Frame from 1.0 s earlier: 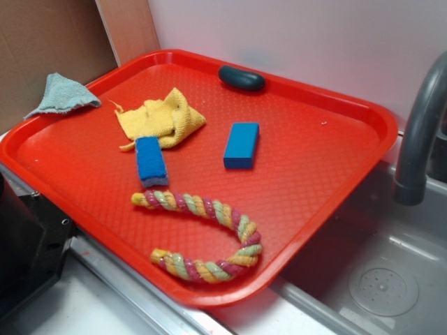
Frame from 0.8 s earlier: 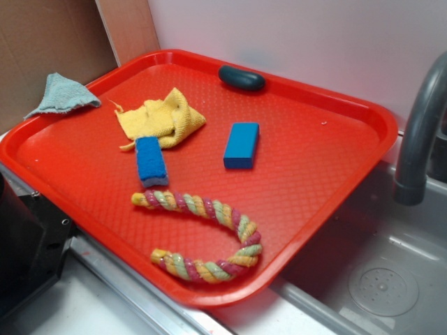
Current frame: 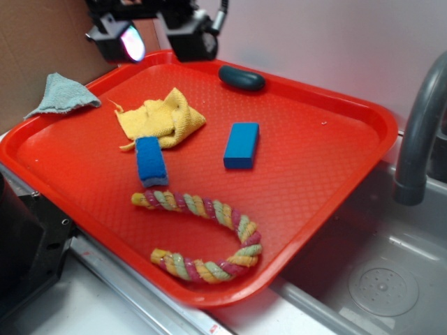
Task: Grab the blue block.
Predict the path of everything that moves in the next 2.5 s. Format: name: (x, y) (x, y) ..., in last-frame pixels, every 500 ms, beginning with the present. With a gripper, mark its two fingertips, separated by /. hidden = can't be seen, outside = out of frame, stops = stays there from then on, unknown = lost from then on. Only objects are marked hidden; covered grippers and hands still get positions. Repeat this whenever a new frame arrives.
blue block: (242, 145) (242, 145) (242, 145) (243, 145) (251, 143) (223, 114)
robot's right gripper: (136, 57)/(193, 53) (153, 68)/(209, 61) (183, 103)/(240, 93) (218, 145)/(273, 137) (234, 148)/(281, 148) (199, 93)/(239, 98)

